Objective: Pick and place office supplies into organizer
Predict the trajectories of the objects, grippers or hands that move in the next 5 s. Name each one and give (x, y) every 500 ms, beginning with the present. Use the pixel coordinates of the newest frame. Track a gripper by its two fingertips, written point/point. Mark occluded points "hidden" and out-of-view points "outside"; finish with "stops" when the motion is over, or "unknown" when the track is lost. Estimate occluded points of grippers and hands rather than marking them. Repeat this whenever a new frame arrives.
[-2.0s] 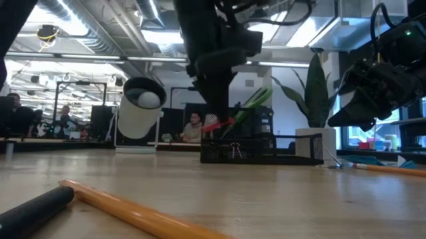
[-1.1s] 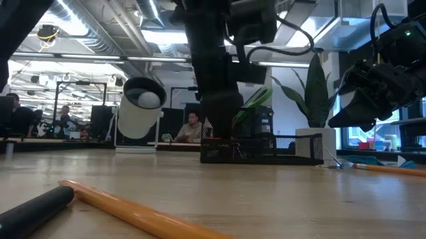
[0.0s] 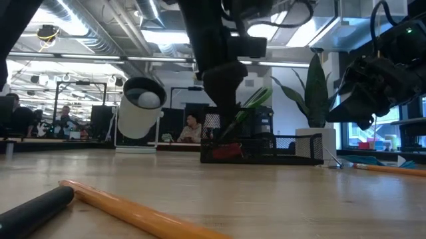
robot's left gripper: (230, 117)/(232, 121) (219, 111)/(217, 112) (224, 46)/(223, 38) (188, 44)/(185, 34) (187, 47)/(184, 37) (187, 49)/(184, 39) (188, 56)/(187, 48) (188, 57)/(187, 49) (185, 65)/(185, 59) stops
robot's right gripper: (327, 118)/(327, 121) (329, 77)/(326, 80) (342, 79)/(337, 81) (325, 101)/(320, 102) (311, 86)/(304, 87) (309, 82)/(299, 85) (299, 72)/(284, 79) (331, 111)/(308, 110) (338, 143)/(315, 137) (342, 167)/(319, 161) (343, 165)/(323, 160)

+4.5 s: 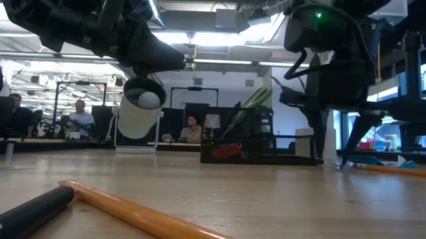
red flash drive: (227, 151) (227, 151) (227, 151) (227, 151) (225, 151) (218, 151) stops
black binder clip: (334, 163) (337, 161) (337, 159) (337, 159) (336, 158) (331, 155) (324, 144) (232, 93) (225, 135) (231, 144) (237, 145)
black mesh desk organizer: (257, 139) (257, 139) (257, 139) (257, 139) (255, 139) (247, 139) stops
robot's right gripper: (342, 167)/(319, 161) (343, 165)/(323, 160) (338, 163)/(330, 161) (340, 163)/(333, 161) (337, 159)/(331, 157) (333, 153)/(332, 153) (341, 146)/(340, 146) (235, 85)/(235, 85) (229, 130)/(229, 130) (231, 137)/(229, 132) (267, 117)/(264, 110)

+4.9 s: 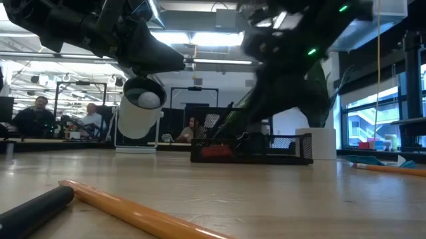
blue sticky note pad: (374, 162) (374, 162) (374, 162) (374, 162) (374, 162) (374, 162) (374, 158) (366, 142) (344, 107) (322, 73) (307, 59)
robot's right gripper: (247, 123)/(244, 114) (338, 100)/(336, 102) (341, 137)/(346, 132) (347, 159)/(351, 152) (349, 168)/(353, 159) (351, 170)/(353, 163) (355, 168)/(355, 167) (350, 144)/(350, 144) (326, 52)/(326, 52) (311, 16)/(311, 16) (316, 45)/(316, 45)

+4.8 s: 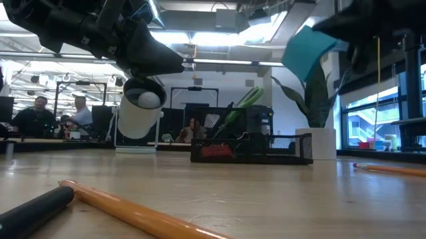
blue sticky note pad: (309, 52) (304, 69) (300, 87) (289, 101) (277, 114) (264, 127) (263, 139) (265, 141) (269, 141) (276, 144) (278, 144)
robot's left gripper: (184, 69)/(183, 63) (184, 69)/(183, 63) (184, 69)/(183, 63) (184, 69)/(183, 63) (184, 69)/(183, 62) (184, 69)/(183, 62) (180, 80)/(179, 74) stops
robot's right gripper: (313, 28)/(313, 28) (314, 59)/(314, 59) (307, 72)/(307, 72) (293, 85)/(293, 85) (281, 93)/(281, 93) (265, 105)/(265, 105) (262, 129)/(262, 129) (262, 130)/(263, 131) (265, 128)/(265, 128) (280, 133)/(281, 134) (284, 137)/(285, 139)

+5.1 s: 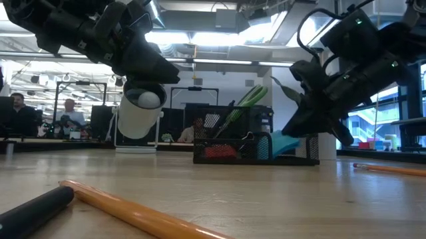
blue sticky note pad: (278, 144) (282, 141) (287, 140) (292, 144) (293, 146) (293, 146) (293, 145) (293, 145) (292, 157) stops
robot's right gripper: (283, 136)/(284, 137) (285, 132)/(286, 132) (294, 129)/(295, 130) (299, 135)/(300, 135) (298, 136)/(305, 138) (296, 132)/(301, 133) (286, 106)/(285, 107) (299, 129)/(295, 127) (301, 147)/(296, 143) (315, 102)/(315, 105) (359, 125)/(358, 125)

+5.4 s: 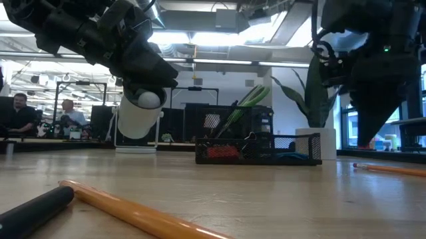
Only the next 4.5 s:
orange pencil: (395, 170) (395, 170) (394, 170) (381, 173) (333, 173) (299, 172) (297, 172) (295, 172) stops
robot's left gripper: (177, 85)/(178, 77) (177, 85)/(178, 77) (177, 85)/(178, 77) (177, 85)/(178, 76) (174, 97)/(172, 90) (197, 136)/(194, 135) (212, 166)/(214, 171) (217, 175)/(219, 180) (212, 182)/(212, 185) (211, 183)/(212, 186)
robot's right gripper: (363, 149)/(363, 149) (367, 167)/(367, 168) (375, 183)/(373, 181) (355, 188)/(354, 188) (270, 193)/(270, 193) (240, 189)/(240, 189) (237, 187)/(237, 187) (234, 185)/(234, 185) (235, 179)/(234, 177) (308, 124)/(305, 124)

